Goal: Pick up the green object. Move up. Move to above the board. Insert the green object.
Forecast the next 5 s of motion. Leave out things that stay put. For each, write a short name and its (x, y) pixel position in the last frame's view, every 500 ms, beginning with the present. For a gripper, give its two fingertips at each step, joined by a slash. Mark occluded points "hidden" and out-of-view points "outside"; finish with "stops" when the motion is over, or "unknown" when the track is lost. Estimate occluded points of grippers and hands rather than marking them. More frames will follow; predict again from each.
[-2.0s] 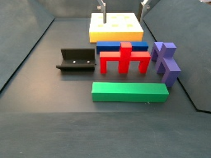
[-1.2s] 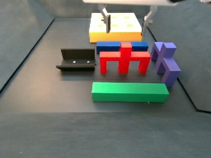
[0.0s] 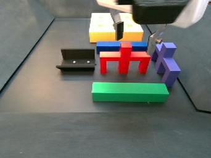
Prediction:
green bar: (130, 92) (130, 92) (130, 92) (130, 92) (130, 92) (130, 92) (130, 92) (130, 92) (128, 92) (128, 89) (132, 69)
gripper: (119, 38)/(147, 51) (124, 43)/(142, 60) (126, 64)/(136, 86) (123, 72)/(129, 95) (123, 76)/(129, 99) (124, 79)/(130, 101) (125, 84)/(128, 98) (125, 85)/(128, 95) (124, 86)/(127, 95) (124, 85)/(126, 95) (126, 73)/(128, 83)

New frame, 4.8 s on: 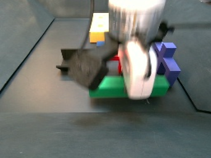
green bar: (129, 86) (138, 43) hidden hidden hidden hidden hidden hidden hidden (120, 2) (122, 7)
gripper: (124, 79)/(127, 89) (131, 44)/(135, 54) outside outside outside outside outside outside outside outside (115, 4)/(124, 4)

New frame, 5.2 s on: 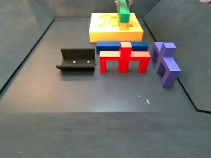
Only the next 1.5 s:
green bar: (124, 10) (124, 15) (124, 18) (124, 19)
gripper: (118, 9)/(126, 9) (119, 13)/(127, 13) (119, 17)/(126, 17) (118, 17)/(125, 17)

